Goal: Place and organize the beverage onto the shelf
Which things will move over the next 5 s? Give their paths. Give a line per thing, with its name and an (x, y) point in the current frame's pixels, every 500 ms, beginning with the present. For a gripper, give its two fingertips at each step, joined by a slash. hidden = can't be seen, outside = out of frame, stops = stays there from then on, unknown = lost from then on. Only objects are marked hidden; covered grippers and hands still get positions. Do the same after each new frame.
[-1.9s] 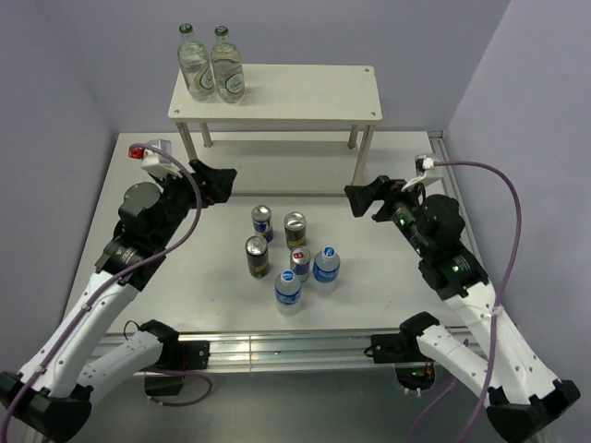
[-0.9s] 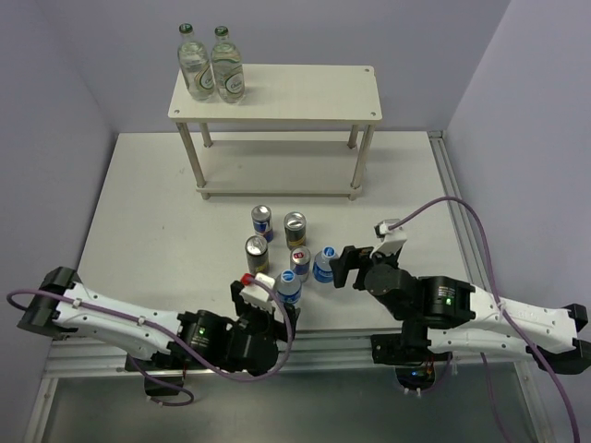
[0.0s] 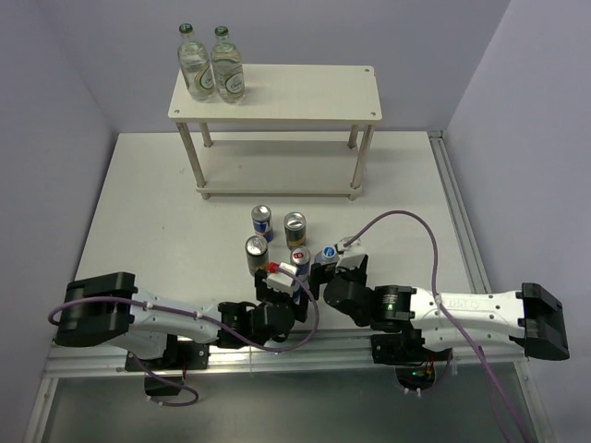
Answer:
blue-label plastic bottle: (326, 270) (326, 261) (329, 243) (342, 100) (348, 60) (348, 61) (350, 65) (356, 68) stops
blue-label plastic bottle: (288, 293) (287, 292) (286, 291) (286, 291) (286, 292) (294, 293) (300, 290) (306, 262) (298, 166) (285, 80) (295, 71)
robot's left gripper: (280, 281)/(309, 293) (286, 276)/(307, 285) (287, 278)/(305, 285) (287, 279)/(305, 287) (288, 284)/(306, 292) (297, 285)/(315, 292) (301, 286)/(319, 295) (309, 266)/(329, 277) (297, 174)/(320, 183) (276, 73)/(299, 79) (292, 74)/(312, 81)
robot's right gripper: (309, 277)/(340, 270) (316, 266)/(332, 263) (313, 243)/(335, 240) (330, 99)/(358, 101) (328, 56)/(354, 57) (335, 67)/(361, 68) (336, 67)/(374, 72) (366, 88)/(407, 96) (342, 171)/(377, 174) (332, 212)/(365, 213) (333, 225)/(365, 225)

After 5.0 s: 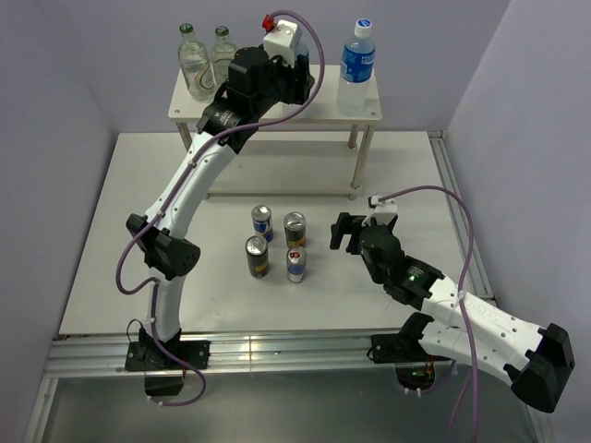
blue-label plastic bottle: (295, 71) (307, 68) (309, 66) (310, 74) stops
black and yellow can: (258, 257) (258, 257) (258, 257) (258, 257) (258, 257) (258, 257) (258, 257) (250, 249) (240, 237) (225, 186) (224, 160)
robot's left gripper: (294, 73)/(314, 81) (304, 64)/(330, 75) (306, 67)/(333, 79) (292, 81)/(327, 99) (249, 197)/(285, 212) (245, 271)/(277, 279) (244, 264)/(276, 267) (248, 245)/(267, 246) (237, 234)/(258, 235) (218, 186)/(239, 185) (218, 163)/(237, 161)

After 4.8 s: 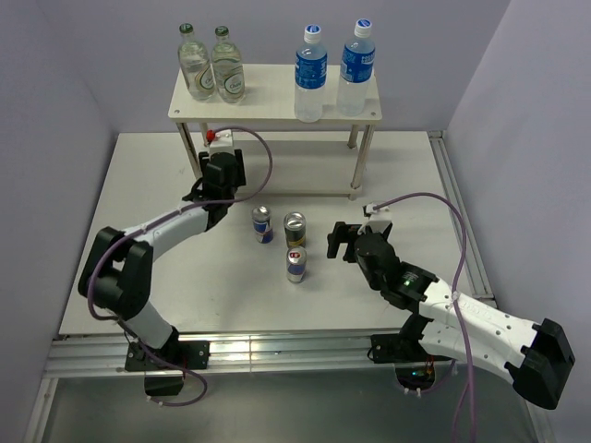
black and yellow can: (223, 164) (227, 153) (229, 151) (230, 155) (231, 160) stops
blue and silver Red Bull can: (262, 224) (262, 224) (262, 224) (262, 224) (262, 224) (262, 224) (262, 222) (261, 220) (265, 207) (285, 175) (304, 165)
robot's left gripper: (216, 169)/(236, 168) (222, 157)/(240, 155) (219, 156)/(241, 153) (211, 159)/(241, 155) (220, 153)/(254, 153) (229, 231)/(260, 235) (247, 232)/(277, 237) (253, 220)/(275, 222) (257, 214)/(275, 216) (281, 165)/(298, 169) (301, 164)/(317, 169)

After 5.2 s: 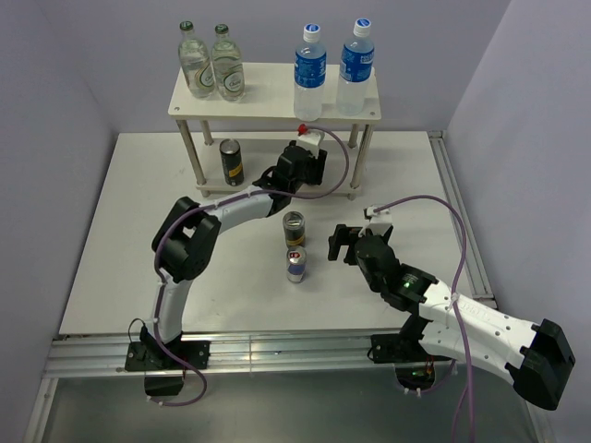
Red Bull can with red tab: (296, 264) (296, 264) (296, 264) (296, 264) (296, 264) (296, 264) (296, 264) (296, 264) (295, 261) (282, 228) (271, 173)
robot's left gripper: (308, 161)/(324, 167) (313, 163)/(331, 171) (311, 162)/(337, 172) (291, 148)/(322, 157) (260, 207)/(294, 221) (263, 274)/(291, 291) (273, 273)/(302, 286) (290, 260)/(317, 272) (293, 257)/(310, 264) (282, 215)/(303, 222) (267, 171)/(286, 175)

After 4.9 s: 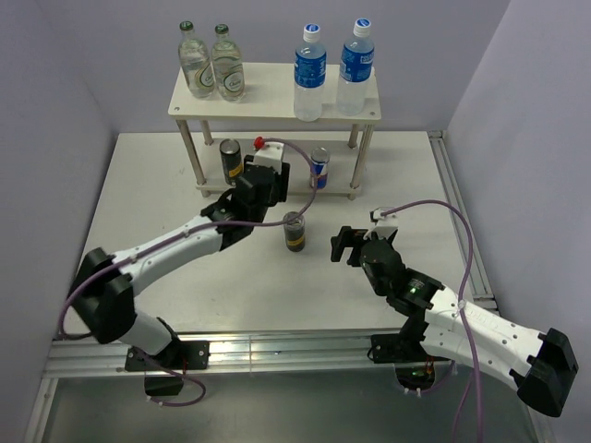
Red Bull can with red tab: (269, 174) (285, 163) (295, 161) (299, 163) stops
black and yellow can: (295, 232) (295, 232) (295, 232) (295, 232) (295, 232) (295, 232) (295, 232) (296, 228) (296, 225) (276, 208) (257, 178)
robot's left gripper: (264, 173)/(283, 177) (278, 164)/(295, 168) (292, 161)/(308, 165) (288, 159)/(314, 165) (277, 157)/(306, 164) (267, 207)/(299, 216) (274, 257)/(303, 267) (288, 243)/(317, 250) (292, 223)/(310, 226) (273, 207)/(292, 210) (249, 175)/(268, 174)

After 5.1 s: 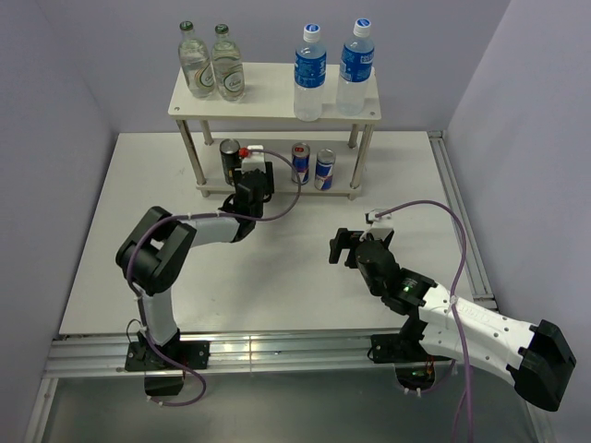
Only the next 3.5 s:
black and yellow can: (232, 162) (219, 160) stops
black and yellow can: (254, 174) (242, 163) stops
robot's left gripper: (246, 172)/(265, 172) (234, 164)/(253, 163) (233, 163)/(256, 161) (234, 166)/(260, 165) (227, 180)/(257, 178) (237, 227)/(269, 225) (194, 193)/(232, 187) (186, 199)/(226, 197)
robot's right gripper: (331, 241)/(362, 241) (331, 241)/(362, 241) (331, 241)/(362, 241) (332, 240)/(363, 240) (333, 240)/(364, 240) (329, 242)/(359, 241) (352, 178)/(389, 178) (380, 192)/(419, 190)

